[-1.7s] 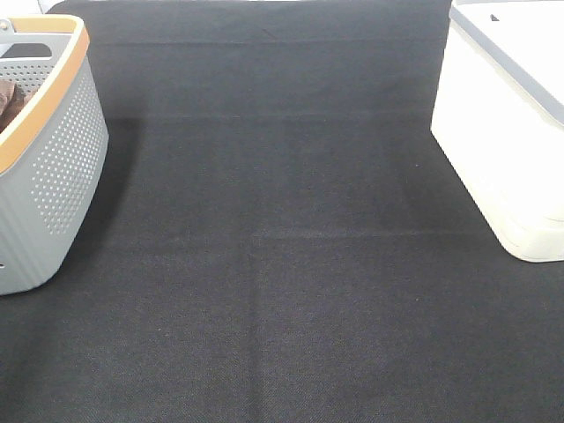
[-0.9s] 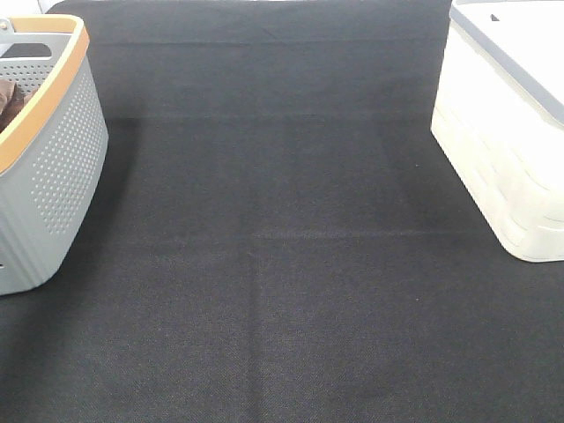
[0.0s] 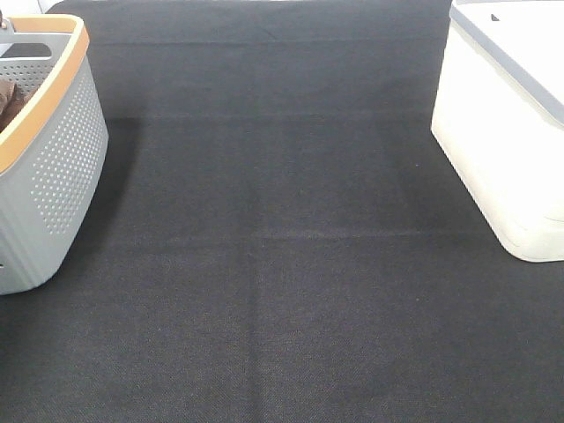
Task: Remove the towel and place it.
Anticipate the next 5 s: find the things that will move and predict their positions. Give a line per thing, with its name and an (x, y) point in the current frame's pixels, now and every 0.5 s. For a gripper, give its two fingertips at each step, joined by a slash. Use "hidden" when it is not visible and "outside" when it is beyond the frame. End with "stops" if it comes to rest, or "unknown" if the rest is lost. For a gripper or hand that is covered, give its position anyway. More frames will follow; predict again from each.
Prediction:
brown towel: (9, 106) (9, 106) (9, 106) hidden (1, 32) (50, 23) (189, 43) (297, 62) (323, 71) (327, 76) (329, 81)
right gripper: outside outside outside outside outside outside outside (482, 130)/(483, 94) (389, 117)/(401, 79) (287, 140)/(321, 98) (278, 130)/(311, 93)

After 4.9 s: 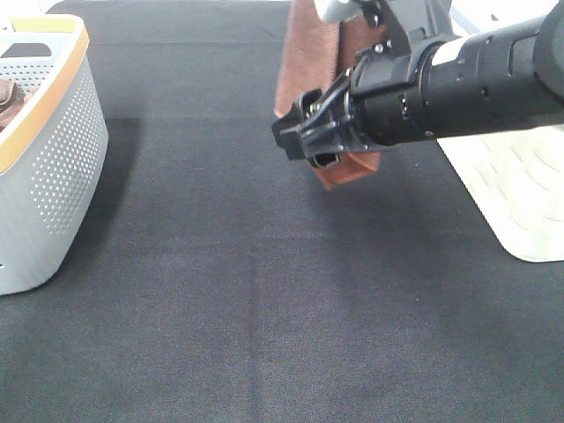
brown towel: (330, 81) (329, 82) (342, 99) (268, 109) (274, 81) (287, 52) (300, 94) (299, 140) (286, 190) (284, 224) (288, 232)
left gripper: outside outside outside outside outside outside (174, 71)/(182, 69) (160, 114)/(170, 112) (150, 216)/(164, 217) (115, 227)/(165, 247) (87, 144)/(149, 168)
right gripper: (277, 134)/(308, 97) (289, 107)/(323, 76) (285, 159)/(304, 132) (342, 157)/(351, 149) outside outside (414, 97)/(423, 99) (418, 140)/(427, 141) (416, 219)/(433, 218) (410, 244)/(482, 227) (446, 217)/(531, 202)

